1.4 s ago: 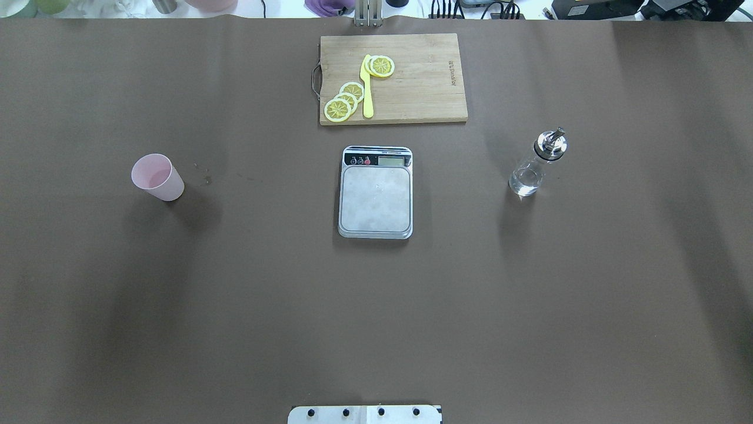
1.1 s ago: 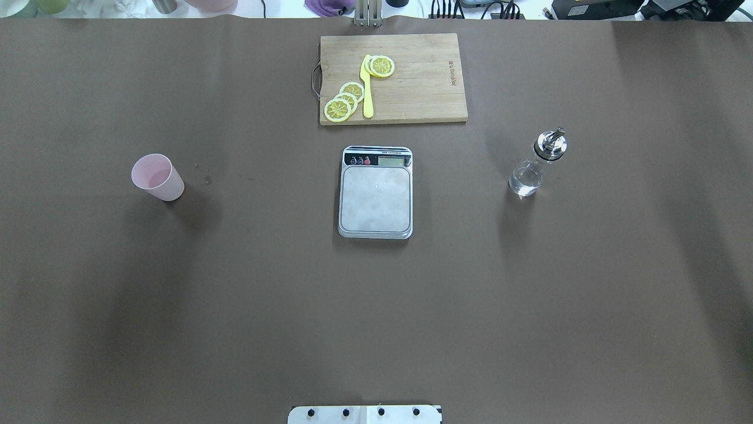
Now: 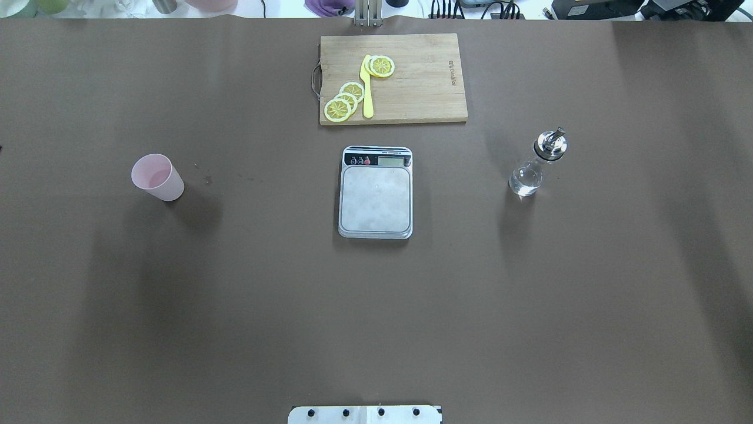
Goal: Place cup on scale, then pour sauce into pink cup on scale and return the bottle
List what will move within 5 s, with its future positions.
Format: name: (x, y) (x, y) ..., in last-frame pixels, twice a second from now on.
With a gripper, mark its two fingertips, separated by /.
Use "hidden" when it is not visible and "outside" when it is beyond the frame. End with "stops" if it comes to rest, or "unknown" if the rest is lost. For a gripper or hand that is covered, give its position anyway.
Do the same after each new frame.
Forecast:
pink plastic cup: (158, 177) (158, 177) (158, 177) (159, 176) (164, 175) (170, 174) (194, 166) (287, 149) (358, 164) (374, 179) (374, 180)
robot's left gripper: outside (62, 138)/(108, 138) (102, 151)/(147, 152) (108, 161)/(149, 162) (113, 166)/(148, 167) (136, 176)/(155, 177) (177, 166)/(179, 166) (277, 151)/(279, 151) (340, 168)/(342, 168) (355, 181)/(356, 181) (343, 179)/(371, 179)

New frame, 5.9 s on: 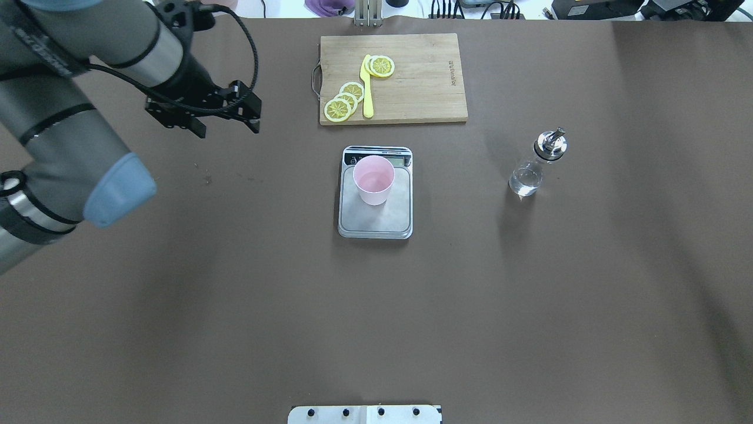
robot's left gripper: (182, 125)/(231, 120) (132, 109)/(182, 103) (105, 98)/(156, 95) (50, 86)/(101, 91) (30, 78)/(82, 86) (21, 73)/(73, 82) (19, 70)/(72, 79) stops
robot's right gripper: outside outside (696, 208)/(716, 175) (634, 210)/(655, 174) (584, 208)/(606, 172) (564, 193)/(588, 157) (542, 190)/(566, 159) (529, 196)/(553, 166) (522, 182)/(546, 154) (525, 172)/(551, 145) (517, 175)/(542, 151)

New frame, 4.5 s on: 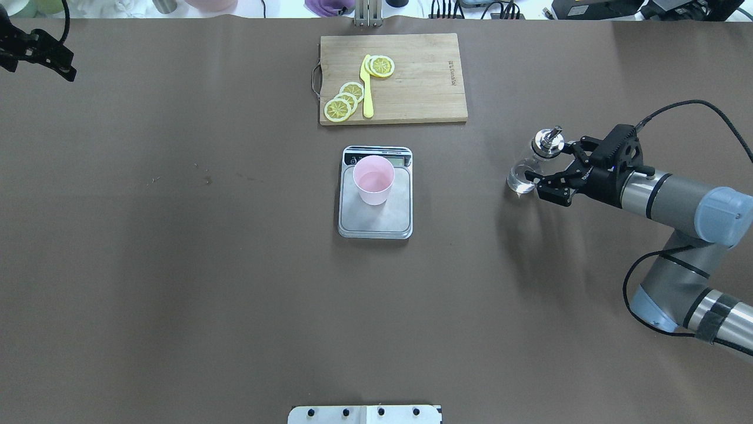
clear glass bottle with metal spout: (534, 163) (532, 164) (529, 161) (530, 159) (526, 155) (516, 154) (506, 152) (495, 153) (484, 161) stops
robot's right gripper: (524, 172)/(550, 145) (517, 176)/(541, 151) (511, 170)/(535, 146) (512, 164)/(535, 144) (511, 157)/(532, 139) (508, 147)/(530, 130) (505, 148)/(528, 131) (481, 156)/(509, 137) (462, 168)/(488, 146) (463, 167)/(484, 142) (470, 169)/(486, 142)

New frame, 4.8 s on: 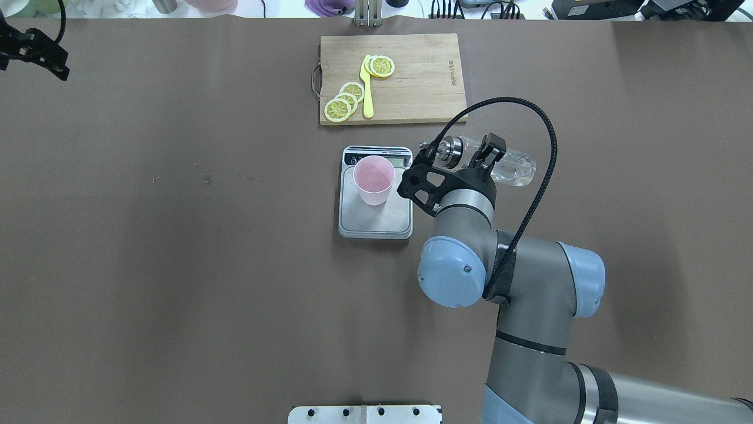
clear glass bottle with metal spout: (486, 161) (474, 157) (463, 154) (455, 152) (455, 147) (455, 141) (457, 138) (460, 138) (463, 137) (467, 137) (469, 147)
robot's right gripper: (468, 168)/(487, 142) (464, 165)/(477, 138) (451, 162)/(461, 135) (445, 161)/(453, 135) (448, 155)/(452, 129) (450, 150)/(450, 123) (451, 149)/(448, 121) (453, 149)/(449, 122) (457, 147)/(453, 120) (462, 145)/(460, 117) (459, 156)/(466, 127)

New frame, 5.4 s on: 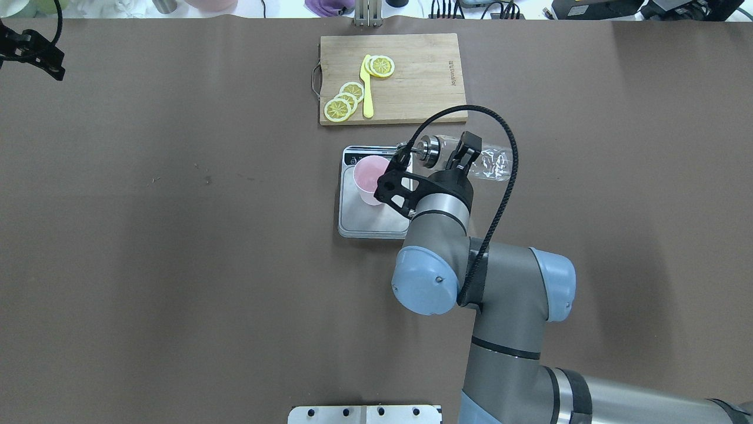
clear glass bottle with metal spout: (465, 158) (476, 154) (506, 146) (539, 146) (561, 155) (583, 164) (591, 169) (589, 172) (588, 175) (586, 179) (585, 181)
robot's right gripper: (450, 164)/(466, 137) (458, 159)/(485, 139) (492, 142)/(525, 130) (532, 144)/(565, 141) (562, 154)/(594, 157) (575, 156)/(607, 159) (575, 158)/(608, 161) (572, 164)/(604, 166) (573, 164)/(606, 167) (569, 165)/(615, 169) (572, 180)/(619, 183)

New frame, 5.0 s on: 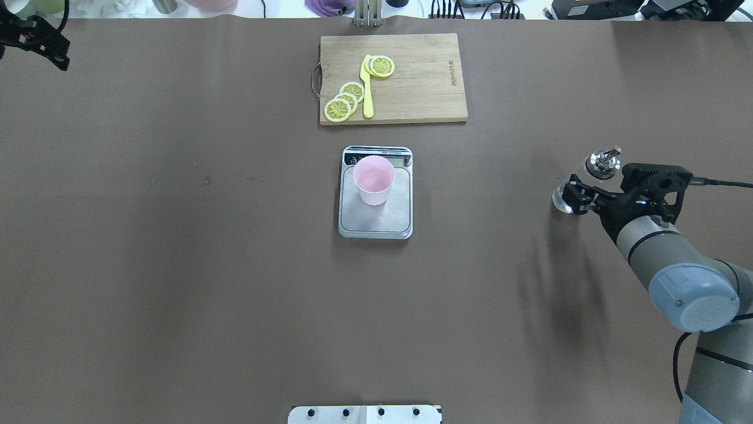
robot's left gripper: (3, 53)/(63, 65) (3, 53)/(63, 64) (3, 53)/(63, 64) (3, 53)/(63, 64) (3, 52)/(63, 63) (1, 53)/(61, 64) (0, 61)/(60, 71) outside/(9, 58) outside outside outside
robot's right gripper: (573, 178)/(620, 182) (574, 204)/(623, 204) (600, 222)/(650, 220) (636, 241)/(683, 234) (703, 213)/(744, 204) (738, 157)/outside outside outside outside outside outside

